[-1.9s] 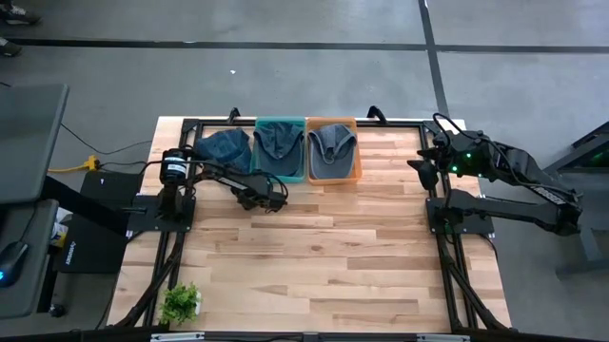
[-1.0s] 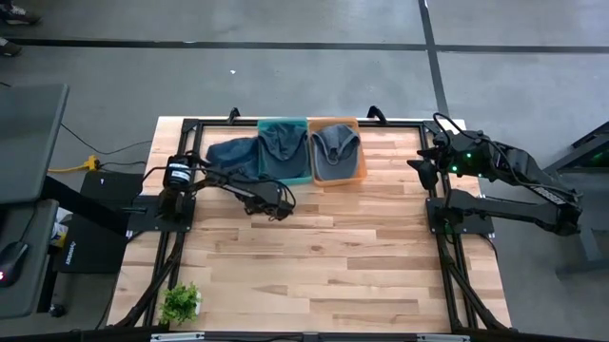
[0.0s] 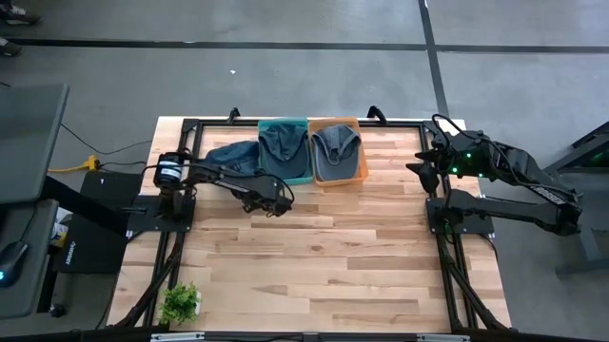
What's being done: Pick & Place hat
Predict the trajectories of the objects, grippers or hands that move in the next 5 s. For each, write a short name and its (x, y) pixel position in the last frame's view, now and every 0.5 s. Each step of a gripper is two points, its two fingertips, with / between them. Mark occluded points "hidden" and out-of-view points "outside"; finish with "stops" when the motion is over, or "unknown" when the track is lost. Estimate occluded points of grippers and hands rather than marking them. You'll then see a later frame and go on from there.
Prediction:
blue baseball cap: (233, 162) (234, 161) (234, 155) (235, 149) (235, 138) (243, 115) (256, 79) (250, 42) (258, 51) (268, 86) (266, 107)
robot's left gripper: (232, 179)/(232, 179) (232, 175)/(233, 175) (233, 167)/(233, 167) (233, 157)/(233, 157) (227, 148)/(227, 148) (234, 130)/(234, 130) (235, 97)/(235, 97) (216, 71)/(217, 72) (228, 85)/(228, 85) (246, 126)/(246, 126) (252, 152)/(252, 152)

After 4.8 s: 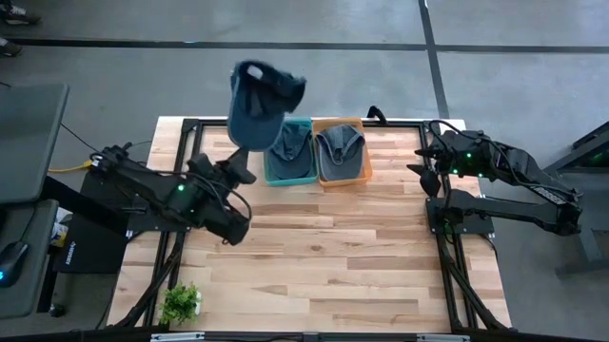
blue baseball cap: (264, 103) (270, 113) (276, 121) (278, 120) (279, 120) (283, 123) (283, 122) (283, 122) (284, 123) (289, 122) (297, 117)
robot's left gripper: (246, 143)/(246, 143) (261, 159)/(261, 159) (264, 157)/(264, 157) (266, 154)/(266, 154) (268, 156)/(268, 156) (270, 158)/(270, 158) (271, 158)/(271, 158) (271, 158)/(271, 158) (272, 160)/(272, 160) (273, 167)/(282, 167) (254, 154)/(268, 155)
robot's right gripper: (407, 167)/(414, 154) (395, 160)/(395, 149) (364, 149)/(363, 145) (322, 149)/(322, 151) (304, 147)/(303, 151) (305, 135)/(304, 139) (301, 136)/(301, 140) (291, 136)/(290, 139) (290, 145)/(290, 145) (293, 144)/(293, 144) (319, 134)/(319, 134)

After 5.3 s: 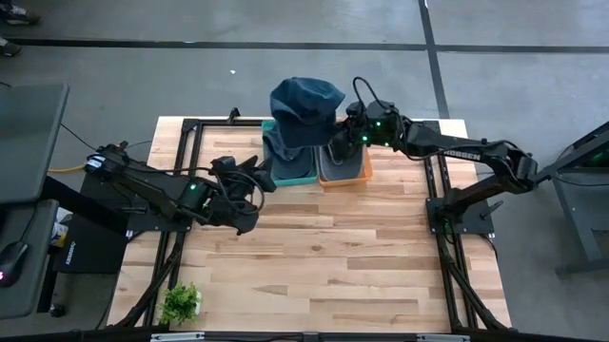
blue baseball cap: (305, 111) (303, 113) (303, 118) (304, 122) (303, 121) (302, 121) (305, 124) (302, 126) (295, 127) (297, 135) (296, 138)
robot's left gripper: (257, 154)/(271, 155) (264, 156)/(279, 156) (277, 147)/(292, 150) (275, 144)/(290, 154) (278, 147)/(294, 157) (291, 147)/(302, 152) (298, 150)/(299, 150) (297, 151)/(298, 151) (286, 153)/(286, 153) (295, 152)/(295, 152) (286, 155)/(286, 155)
robot's right gripper: (323, 128)/(323, 128) (322, 128)/(323, 128) (321, 134)/(321, 134) (326, 135)/(326, 134) (325, 135)/(325, 135) (323, 136)/(323, 135) (323, 137)/(323, 137) (324, 137)/(326, 134) (341, 145)/(346, 138) (363, 143)/(369, 134) (370, 145)/(377, 135)

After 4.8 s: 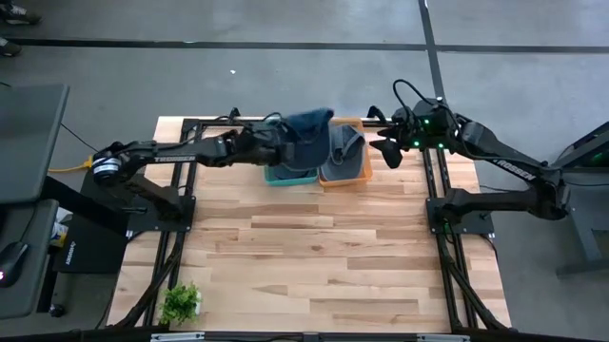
blue baseball cap: (303, 139) (286, 136) (287, 141) (288, 143) (290, 146) stops
robot's left gripper: (297, 155)/(297, 155) (279, 152)/(279, 152) (277, 154)/(278, 154) (280, 156)/(280, 155) (281, 158)/(282, 158) (284, 162)/(284, 162) (283, 163)/(284, 163) (281, 165)/(291, 164) (277, 162)/(288, 161) (261, 154)/(272, 153) (276, 143)/(276, 143)

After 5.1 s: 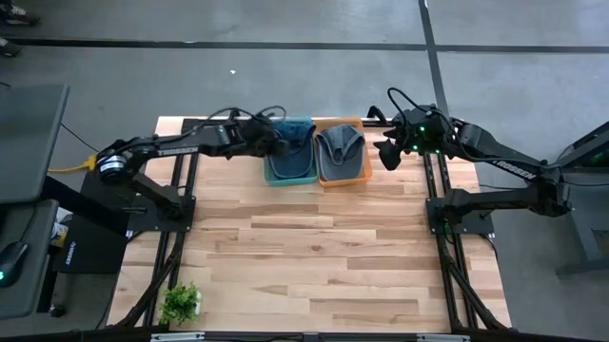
robot's left gripper: (279, 144)/(279, 144) (275, 153)/(275, 153) (281, 161)/(281, 161) (282, 162)/(282, 162) (291, 146)/(291, 146) (297, 146)/(297, 146) (285, 161)/(285, 161) (259, 168)/(259, 168) (246, 170)/(246, 170) (246, 171)/(246, 171) (239, 172)/(239, 172)
robot's right gripper: (374, 144)/(383, 135) (375, 144)/(383, 135) (376, 146)/(385, 137) (377, 147)/(386, 139) (377, 147)/(386, 139) (380, 151)/(387, 140) (390, 165)/(393, 154) (393, 167)/(393, 158) (397, 177)/(396, 165) (388, 180)/(387, 168) (383, 186)/(382, 175)

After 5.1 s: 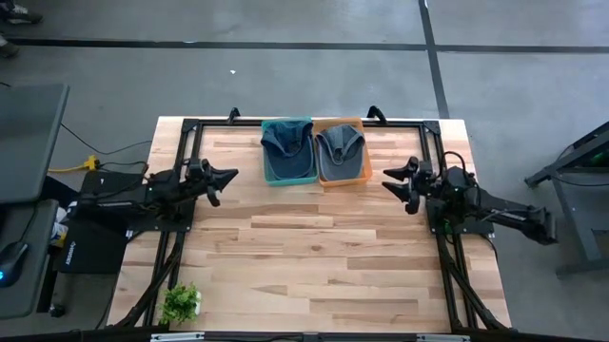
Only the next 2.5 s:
robot's left gripper: (238, 172)/(238, 172) (239, 175)/(239, 175) (242, 185)/(242, 185) stops

